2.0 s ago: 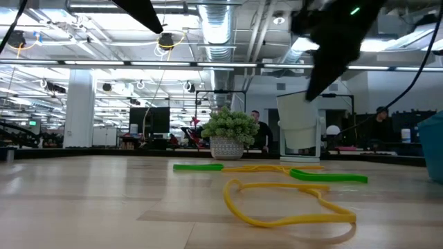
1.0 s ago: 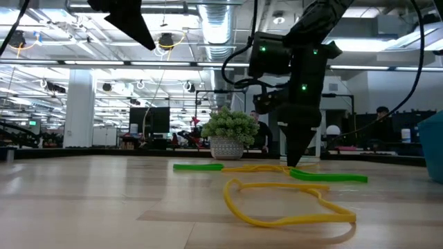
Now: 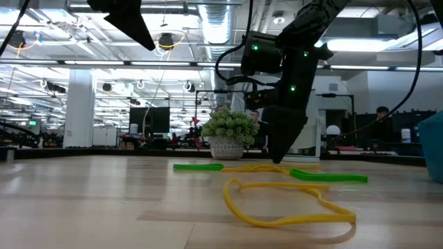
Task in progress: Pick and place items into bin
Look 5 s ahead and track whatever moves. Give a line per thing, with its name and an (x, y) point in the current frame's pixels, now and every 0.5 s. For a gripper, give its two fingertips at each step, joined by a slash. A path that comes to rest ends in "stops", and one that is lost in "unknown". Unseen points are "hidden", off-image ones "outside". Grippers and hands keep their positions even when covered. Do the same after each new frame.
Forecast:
yellow rubber band: (282, 167) (281, 159) (279, 151) (341, 92) (408, 47) hidden hidden hidden hidden hidden hidden
robot's left gripper: (153, 49)/(153, 50) (153, 49)/(153, 50) (153, 49)/(153, 50) (153, 48)/(154, 49) (154, 47)/(155, 48) (154, 47)/(155, 48) (154, 47)/(155, 48) (149, 44)/(149, 45) (133, 16)/(134, 16) (162, 66)/(163, 65) (152, 91)/(153, 91)
robot's right gripper: (276, 162)/(276, 161) (277, 173)/(279, 171) (285, 160)/(285, 160) (362, 43)/(362, 43) outside outside outside (374, 11)/(370, 19) (349, 53)/(350, 56) (298, 132)/(301, 136) (261, 162)/(265, 160)

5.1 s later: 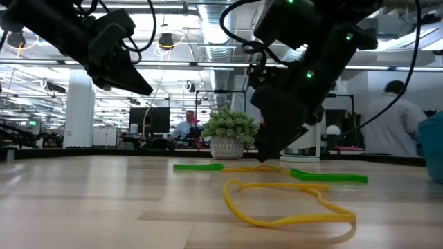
yellow rubber band: (289, 203) (289, 203) (289, 203) (289, 203) (289, 203) (289, 203) (289, 203) (289, 203) (289, 203) (304, 176) (330, 131)
robot's left gripper: (151, 92)/(152, 91) (150, 89)/(150, 88) (150, 89)/(150, 88) (150, 90)/(150, 89) (150, 90)/(150, 89) (150, 90)/(150, 89) (152, 85)/(152, 85) (161, 71)/(162, 70) stops
robot's right gripper: (261, 159)/(266, 157) (266, 172)/(271, 169) (264, 173)/(264, 172) (317, 75)/(317, 75) outside outside outside (367, 58)/(359, 71) (330, 146)/(317, 149) (311, 204)/(301, 199) (338, 96)/(337, 96)

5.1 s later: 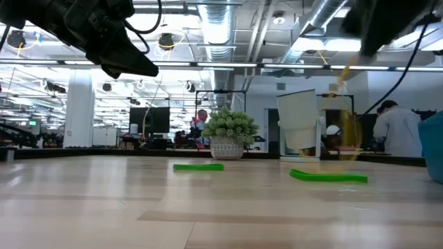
green rubber band: (199, 167) (199, 167) (199, 167) (199, 167) (199, 167) (199, 167) (199, 167) (199, 167) (199, 167) (246, 111) (281, 70)
robot's left gripper: (159, 72)/(159, 70) (159, 73)/(158, 71) (159, 72)/(159, 70) (160, 71)/(160, 69) (170, 79)/(171, 76) (209, 149)/(210, 148) (207, 154)/(208, 154) (205, 164)/(207, 164) (202, 172)/(203, 172) (219, 154)/(219, 154) (332, 20)/(333, 20)
robot's right gripper: (365, 59)/(365, 59) outside outside outside (384, 3)/(382, 9) (372, 72)/(372, 76) (359, 77)/(360, 79) (361, 91)/(361, 93) (351, 98)/(353, 99) (350, 105)/(352, 106) (348, 106)/(350, 108)

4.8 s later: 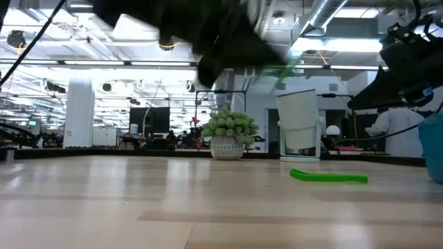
green rubber band: (328, 176) (328, 176) (328, 176) (328, 176) (328, 176) (328, 176) (328, 176) (328, 176) (328, 176) (329, 157) (331, 133)
robot's left gripper: (283, 70)/(283, 70) (431, 9)/(431, 9) outside outside (372, 55)/(379, 51) (239, 52)/(239, 52) (265, 106)/(267, 104) (258, 131)/(262, 130) (237, 144)/(241, 144) stops
robot's right gripper: (349, 105)/(351, 107) (347, 108)/(350, 109) (348, 109)/(351, 110) (348, 109)/(351, 110) (350, 114)/(352, 115) (361, 115)/(362, 117) (353, 66)/(351, 73) (330, 92)/(327, 98) (327, 147)/(325, 147) (330, 181)/(327, 180) (328, 174)/(328, 174)

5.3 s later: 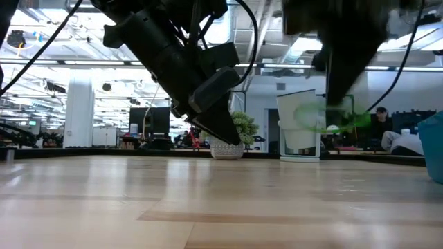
robot's left gripper: (234, 141)/(239, 142) (228, 143)/(233, 145) (228, 144)/(233, 145) (228, 144)/(233, 145) (214, 119)/(217, 119) (114, 1)/outside (101, 3)/outside outside (95, 35)/(87, 28) (101, 45)/(96, 39) (101, 45)/(95, 39)
robot's right gripper: (331, 111)/(331, 111) outside outside outside outside outside (378, 36)/(378, 36) (373, 40)/(373, 40) (361, 48)/(360, 48) stops

